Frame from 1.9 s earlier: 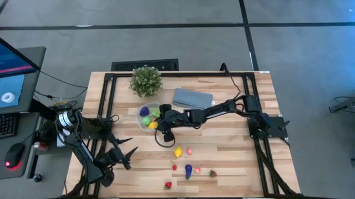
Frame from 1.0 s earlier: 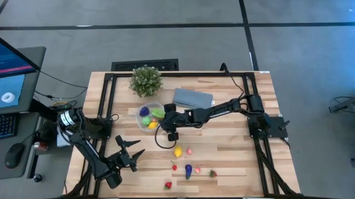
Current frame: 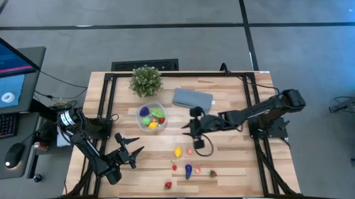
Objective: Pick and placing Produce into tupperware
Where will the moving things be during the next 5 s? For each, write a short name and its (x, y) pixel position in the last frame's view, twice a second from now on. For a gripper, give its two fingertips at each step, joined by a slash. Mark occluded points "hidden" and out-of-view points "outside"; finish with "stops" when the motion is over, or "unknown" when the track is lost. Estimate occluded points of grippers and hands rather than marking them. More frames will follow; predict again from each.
robot's right gripper: (183, 134)/(182, 128) (206, 152)/(206, 147) (215, 166)/(216, 161) (215, 178)/(216, 169) (215, 178)/(215, 169) (213, 179)/(213, 169) (213, 177)/(214, 168) stops

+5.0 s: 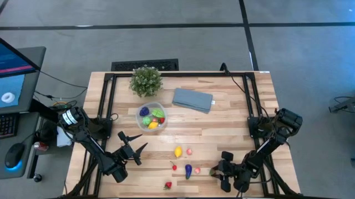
red strawberry with green top: (213, 172) (213, 172) (213, 172) (213, 172) (213, 172) (213, 172) (213, 172) (213, 172) (213, 172) (211, 170) (206, 165)
robot's right gripper: (212, 176)/(212, 169) (212, 176)/(212, 169) (212, 177)/(212, 169) (212, 176)/(212, 170) (212, 176)/(212, 170) (212, 176)/(212, 170) (212, 177)/(212, 170) (212, 177)/(212, 170) (212, 176)/(212, 170) (210, 174)/(210, 167) (205, 168)/(205, 161)

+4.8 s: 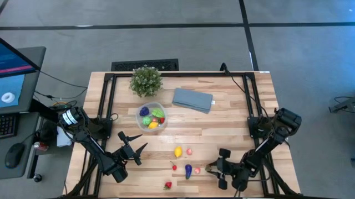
red strawberry with green top: (209, 168) (201, 161) (191, 151) (180, 138) (170, 125) (166, 114) (162, 115) (158, 115) (154, 115) stops
robot's left gripper: (143, 135)/(147, 142) (142, 134)/(147, 142) (142, 135)/(146, 142) (140, 136)/(144, 144) (137, 136)/(141, 144) (136, 138)/(140, 145) stops
robot's right gripper: (207, 171)/(208, 164) (200, 164)/(200, 157) (190, 155)/(191, 149) (178, 140)/(180, 133) (169, 128)/(170, 121) (165, 118)/(165, 111) (162, 115)/(162, 108) (156, 117)/(156, 110) (152, 117)/(152, 111) (155, 119)/(155, 113) (155, 122)/(155, 114)

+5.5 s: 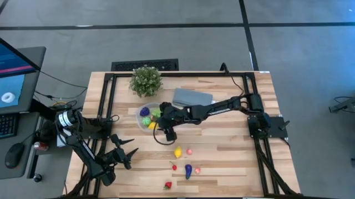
robot's right gripper: (158, 129)/(157, 121) (174, 136)/(173, 129) (187, 147)/(187, 140) (194, 151)/(194, 144) (196, 154)/(197, 148) (192, 152)/(193, 146) (191, 152)/(192, 146) (190, 153)/(191, 146) (188, 155)/(188, 148) (187, 153)/(187, 146) (186, 153)/(187, 145)

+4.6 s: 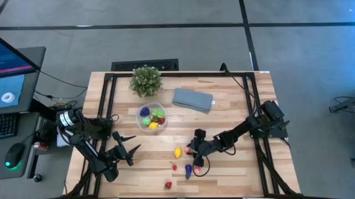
small pink peach: (187, 150) (187, 149) (187, 149) (187, 149) (187, 149) (186, 147) (183, 138) (177, 125) (172, 116) (166, 113) (155, 116)
robot's right gripper: (186, 153)/(187, 145) (186, 153)/(187, 145) (186, 152)/(187, 146) (186, 152)/(187, 146) (186, 152)/(187, 146) (185, 150)/(186, 145) (184, 141)/(184, 136) (176, 127)/(176, 121) (171, 119)/(171, 113) (166, 116)/(167, 110) (154, 118)/(154, 113)

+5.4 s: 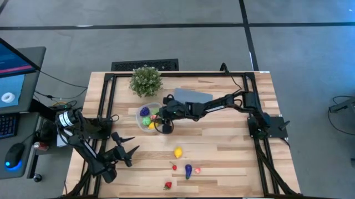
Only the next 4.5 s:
robot's left gripper: (135, 137)/(139, 145) (135, 137)/(139, 145) (135, 137)/(139, 145) (136, 138)/(139, 145) (136, 138)/(140, 146) (136, 138)/(140, 146) (137, 139)/(140, 147) (137, 139)/(141, 147) (143, 147)/(146, 155) (157, 157)/(157, 166)
robot's right gripper: (155, 120)/(156, 114) (158, 121)/(158, 115) (158, 121)/(159, 113) (160, 127)/(159, 118) (185, 146)/(184, 136) (194, 163)/(194, 153) (200, 172)/(201, 161) (201, 174)/(203, 165) stops

